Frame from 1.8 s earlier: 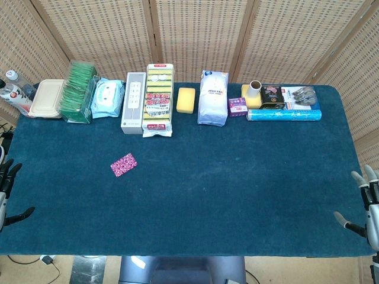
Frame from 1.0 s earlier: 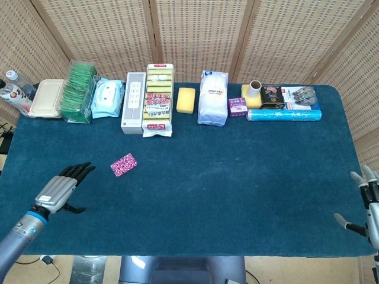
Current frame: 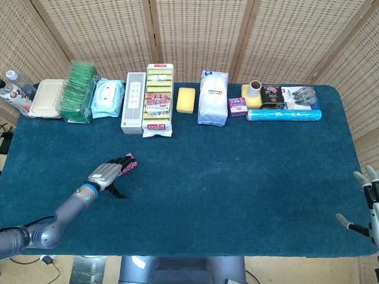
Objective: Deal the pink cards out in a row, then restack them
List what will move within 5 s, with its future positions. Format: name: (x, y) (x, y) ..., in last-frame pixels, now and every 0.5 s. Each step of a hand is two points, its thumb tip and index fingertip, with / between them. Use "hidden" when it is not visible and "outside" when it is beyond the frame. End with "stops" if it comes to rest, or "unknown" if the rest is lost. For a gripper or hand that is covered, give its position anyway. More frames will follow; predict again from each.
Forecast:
pink patterned card 1: (124, 164) (125, 168) (131, 178) (137, 187) (142, 194) (146, 200) stops
pink patterned card 2: hidden (124, 166) (125, 167) (125, 167) (125, 167) (125, 167) (125, 167) (125, 167) (125, 167) (128, 171) (136, 179)
left robot hand: (126, 197)/(134, 160) (128, 204)/(138, 168) (130, 216)/(145, 180) (132, 226)/(150, 189) (135, 234)/(156, 197) (138, 237)/(160, 200) (127, 217)/(144, 180) (118, 201)/(129, 164) (120, 204)/(131, 168) (122, 209)/(134, 173) (126, 219)/(142, 182)

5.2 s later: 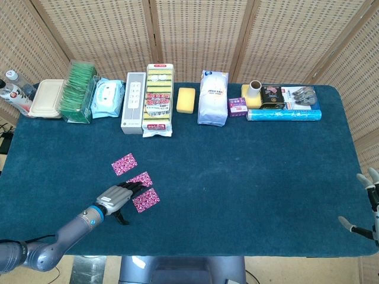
left robot hand: (129, 224)/(146, 186) (127, 211)/(142, 172) (114, 178)/(108, 144) (120, 173)/(115, 151) (122, 172)/(117, 152) (124, 174)/(119, 154) (126, 175)/(121, 154) (127, 175)/(122, 155) (127, 175)/(122, 156) (127, 174)/(122, 155) (129, 176)/(126, 157)

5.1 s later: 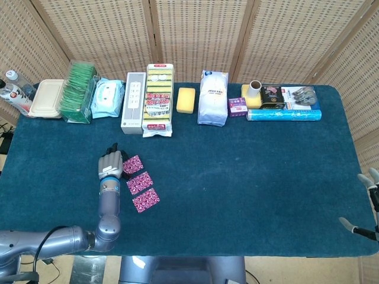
pink patterned card 3: (130, 166) (136, 176) (138, 180) (139, 182) (139, 182) (140, 182) (139, 182) (139, 181) (138, 180) stops
left robot hand: (130, 177)/(127, 157) (135, 185)/(133, 167) (138, 189)/(136, 170) (139, 191)/(137, 172) (140, 191)/(138, 173) (141, 192)/(138, 173) (140, 192)/(137, 173) (140, 191)/(136, 172) (140, 191)/(136, 171) (140, 191)/(137, 168) (135, 191)/(135, 165)

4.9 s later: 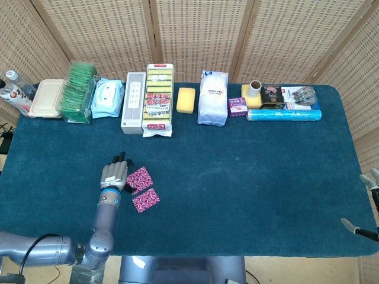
left robot hand: (135, 190)/(133, 164) (137, 196)/(140, 169) (137, 207)/(150, 180) (131, 205)/(152, 180) (127, 207)/(153, 180) (130, 210)/(158, 183) (134, 211)/(161, 187) (136, 211)/(161, 189) (137, 212)/(159, 191) stops

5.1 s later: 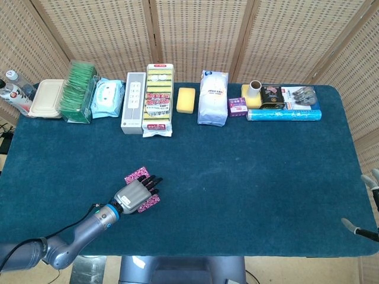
pink patterned card 1: (146, 200) (146, 198) (142, 192) (136, 179) (137, 179) stops
left robot hand: (137, 212)/(159, 191) (139, 209)/(158, 189) (136, 203)/(153, 183) (123, 189)/(139, 167) (129, 191)/(146, 170) (130, 191)/(147, 169) (130, 190)/(148, 168) (130, 190)/(148, 167) (130, 190)/(147, 166) (123, 189)/(137, 161) (118, 194)/(127, 164)

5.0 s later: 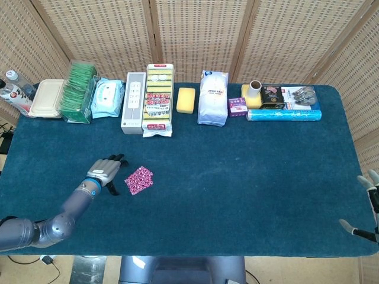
left robot hand: (118, 194)/(127, 164) (127, 195)/(135, 164) (127, 194)/(136, 163) (130, 196)/(140, 166) (133, 199)/(142, 169) (125, 199)/(133, 167) (123, 202)/(133, 171) (125, 204)/(135, 173) (124, 199)/(134, 168) (128, 198)/(135, 166) (130, 199)/(137, 167)

